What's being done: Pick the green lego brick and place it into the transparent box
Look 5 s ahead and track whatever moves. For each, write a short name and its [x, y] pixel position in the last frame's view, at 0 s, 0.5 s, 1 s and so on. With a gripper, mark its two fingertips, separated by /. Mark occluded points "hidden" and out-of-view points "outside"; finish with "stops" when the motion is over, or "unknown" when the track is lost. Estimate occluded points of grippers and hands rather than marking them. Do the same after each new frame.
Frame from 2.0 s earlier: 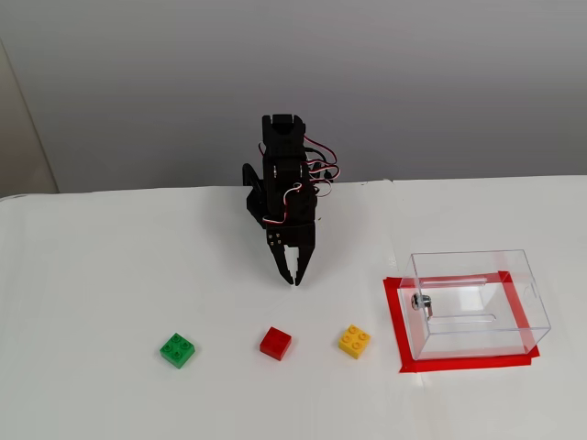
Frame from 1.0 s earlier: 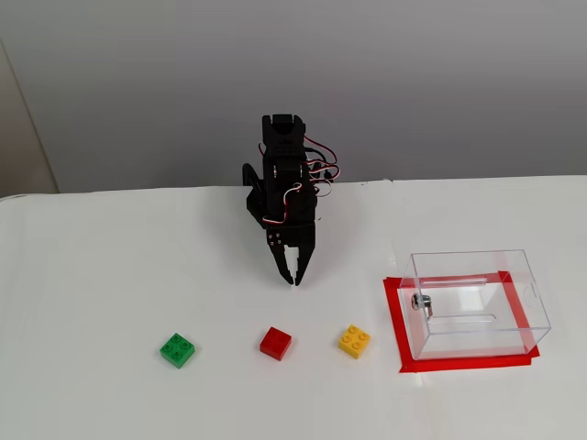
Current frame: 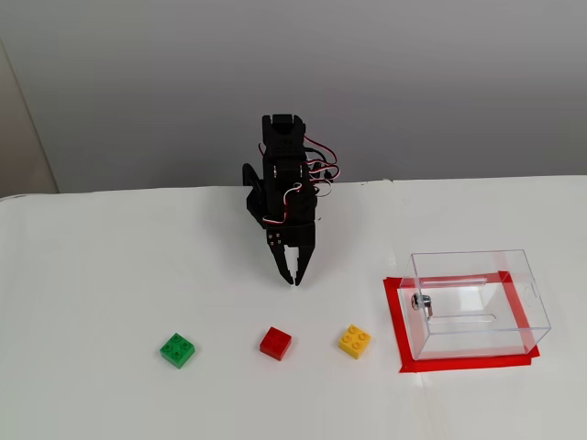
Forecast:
black gripper: [292, 283]/[297, 284] [290, 282]/[295, 283] [278, 282]/[283, 284] [256, 287]/[260, 290] [232, 293]/[239, 298] [203, 306]/[221, 316] [174, 318]/[203, 335] [162, 312]/[203, 343] [159, 320]/[201, 352] [163, 328]/[201, 357] [166, 336]/[198, 360]

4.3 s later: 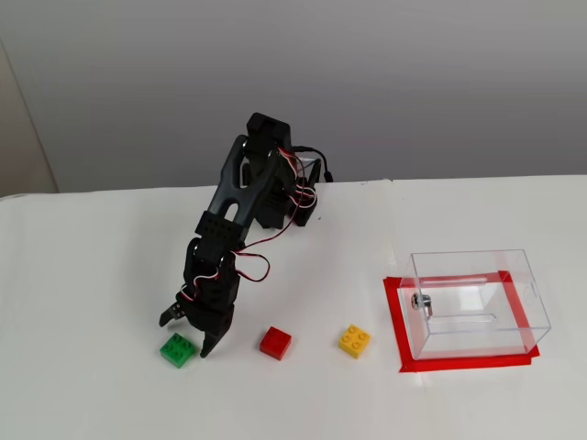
green lego brick: [177, 350] [179, 352] [180, 353] [183, 350] [188, 328] [194, 305] [259, 288] [339, 257] [396, 248] [436, 255] [462, 273]
black gripper: [161, 324]/[203, 356] [165, 333]/[199, 359] [169, 341]/[196, 362] [172, 343]/[195, 360] [177, 322]/[202, 338] [181, 301]/[209, 315] [242, 291]/[276, 295] [324, 267]/[354, 259] [383, 261]/[408, 242] [424, 269]/[445, 247] [451, 287]/[470, 263]

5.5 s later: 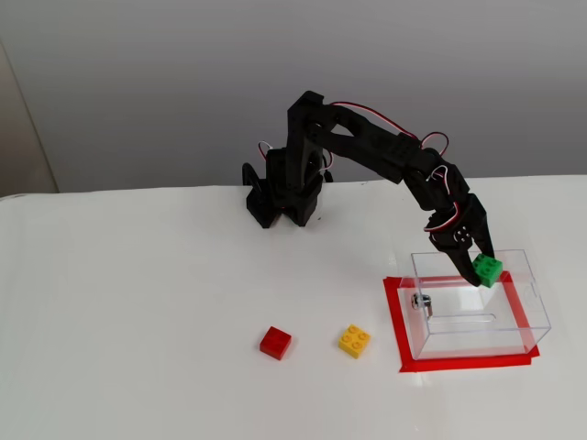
green lego brick: [487, 270] [471, 311] stops
black gripper: [477, 284]/[493, 259] [474, 289]/[492, 263] [479, 277]/[490, 263] [483, 266]/[489, 263] [424, 270]/[431, 268] [348, 268]/[355, 268] [300, 270]/[306, 271] [289, 283]/[296, 285] [290, 296]/[296, 298] [298, 295]/[303, 296] [294, 289]/[300, 291]

